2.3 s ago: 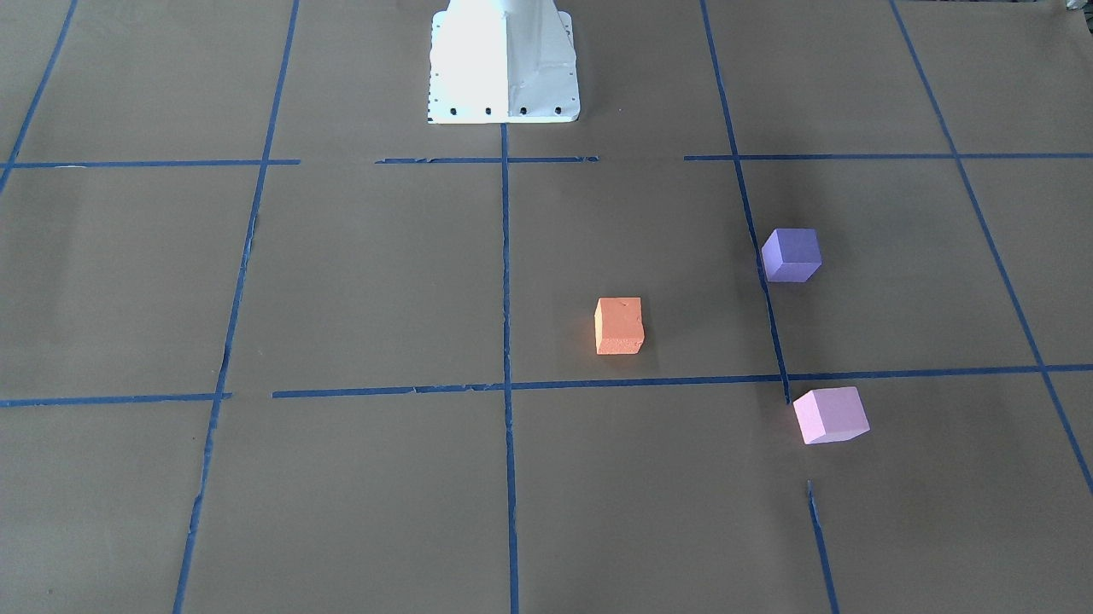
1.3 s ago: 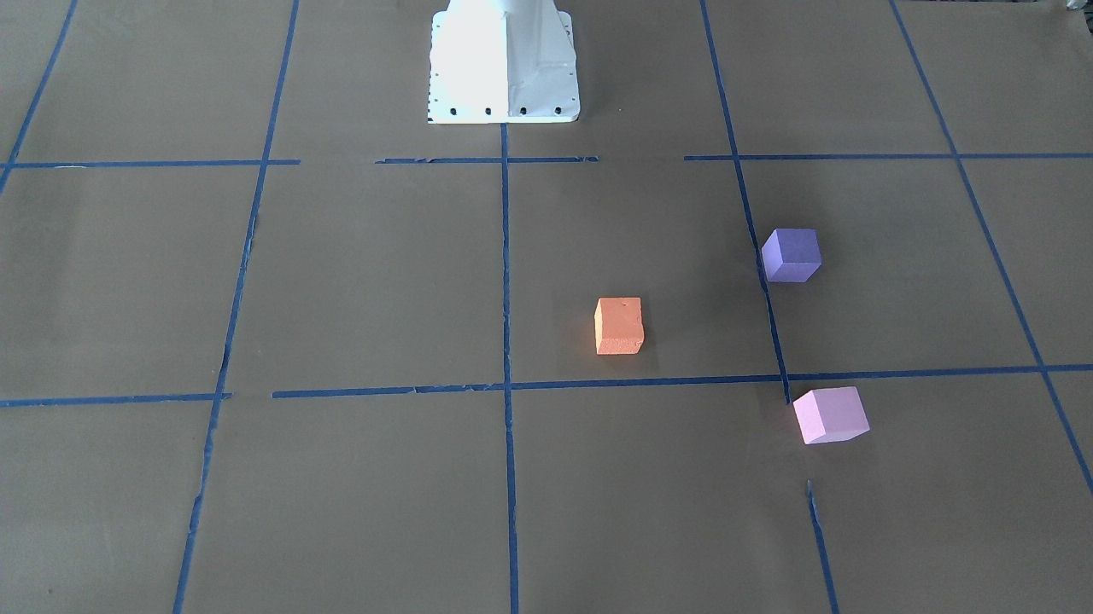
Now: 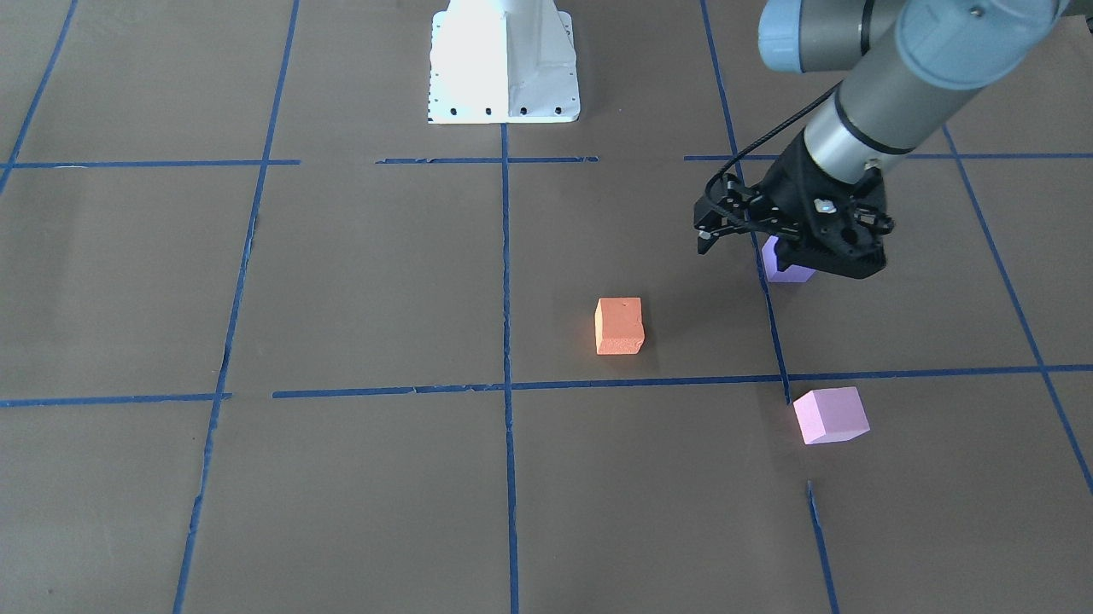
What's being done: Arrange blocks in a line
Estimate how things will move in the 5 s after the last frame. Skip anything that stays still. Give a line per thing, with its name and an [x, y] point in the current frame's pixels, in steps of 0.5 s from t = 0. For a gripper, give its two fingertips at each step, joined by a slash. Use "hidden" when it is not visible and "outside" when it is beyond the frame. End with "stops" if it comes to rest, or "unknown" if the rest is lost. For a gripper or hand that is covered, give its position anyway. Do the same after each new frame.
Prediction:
orange block: [618, 326] [618, 326] [618, 326] [618, 326] [618, 326] [619, 325] [631, 320] [690, 317] [749, 314] [790, 314] [801, 319]
robot's left gripper: [762, 263]/[690, 244] [680, 284]/[613, 281] [656, 298]/[593, 298] [640, 314]/[578, 315] [642, 323]/[581, 324] [637, 323]/[581, 323] [637, 316]/[600, 316] [707, 283]/[671, 280] [770, 305]/[735, 301] [803, 317]/[769, 314] [818, 335]/[785, 332]

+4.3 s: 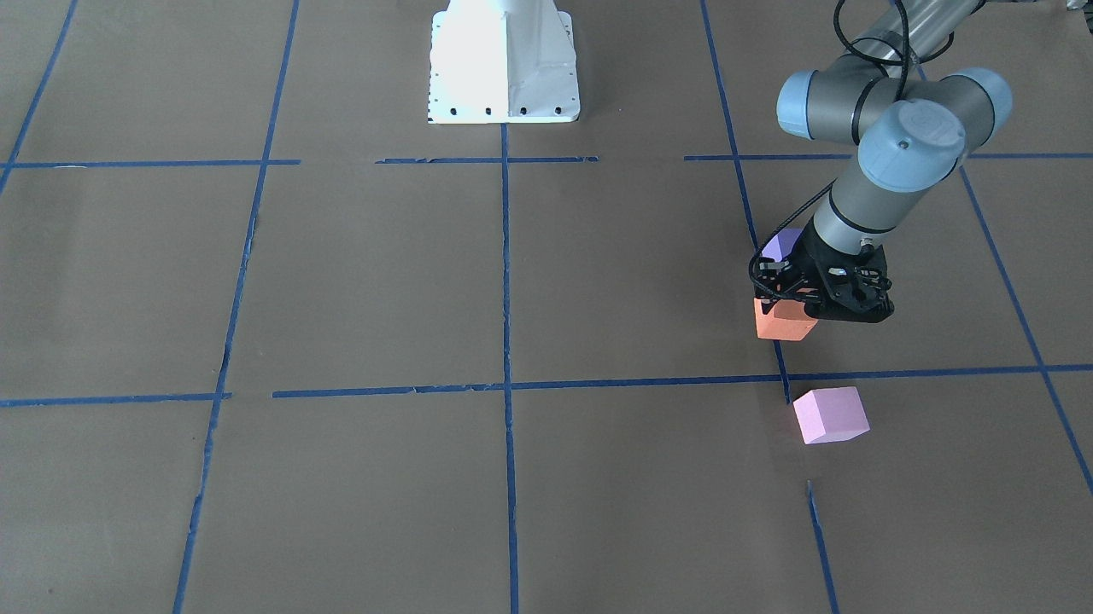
orange block: [786, 312] [796, 317] [807, 322] stops
robot's left gripper: [791, 313]/[757, 309] [815, 330]/[781, 327] [820, 333]/[787, 330] [821, 328]/[789, 327] [821, 326]/[789, 325] [830, 323]/[780, 322] [838, 322]/[780, 320] [929, 324]/[860, 317] [1089, 306]/[1016, 293] outside/[1070, 273] outside

